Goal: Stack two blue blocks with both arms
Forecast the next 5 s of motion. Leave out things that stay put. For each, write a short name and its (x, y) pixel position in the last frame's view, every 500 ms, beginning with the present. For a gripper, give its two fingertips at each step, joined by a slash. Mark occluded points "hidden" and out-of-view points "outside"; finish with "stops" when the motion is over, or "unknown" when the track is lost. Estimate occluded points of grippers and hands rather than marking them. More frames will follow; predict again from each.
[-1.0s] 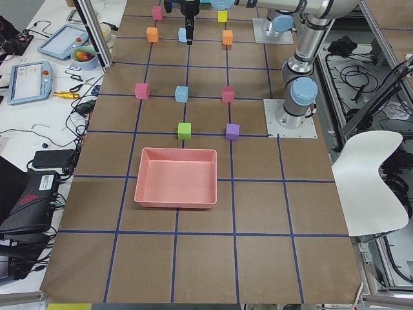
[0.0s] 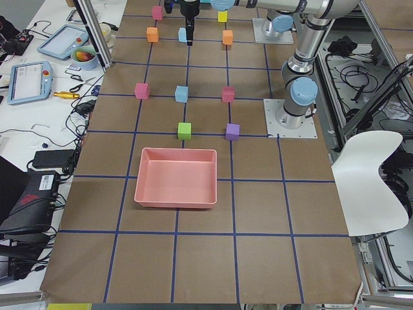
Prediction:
light blue block: (181, 94) (181, 94) (181, 94) (181, 94) (181, 94) (181, 94) (181, 94) (179, 92) (177, 90) (174, 87) (170, 82)
left gripper: (190, 46)/(190, 41) (183, 62)/(182, 58) (177, 78)/(175, 74) (175, 88)/(172, 84) (177, 94)/(174, 90) (179, 98)/(176, 92) (181, 100)/(179, 93) (180, 98)/(178, 92) (178, 95)/(176, 89) (176, 92)/(174, 86) (172, 88)/(170, 82)
right gripper: outside outside (180, 21)/(178, 18) (180, 25)/(178, 22) (180, 32)/(178, 28) (179, 36)/(177, 32) (177, 38)/(175, 34) (176, 42)/(174, 38) (175, 48)/(173, 43) (174, 53)/(172, 49) (175, 58)/(174, 53)

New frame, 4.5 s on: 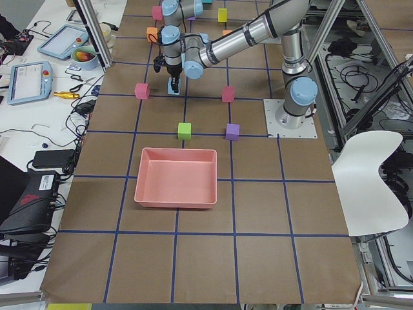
light blue block: (174, 87) (169, 82) (165, 77) (169, 65) (174, 53) (176, 52) (177, 52) stops
left gripper: (176, 92)/(174, 86) (171, 88)/(169, 81) (167, 83)/(165, 77) (171, 71)/(169, 65) (176, 59)/(174, 53) (178, 59)/(176, 53) (179, 58)/(178, 52) (180, 57)/(179, 51) (178, 55)/(177, 50) (174, 53)/(173, 48) (174, 50)/(172, 45)
right gripper: (174, 54)/(172, 49) (175, 58)/(174, 53) (177, 62)/(175, 58) outside outside outside outside outside outside outside outside

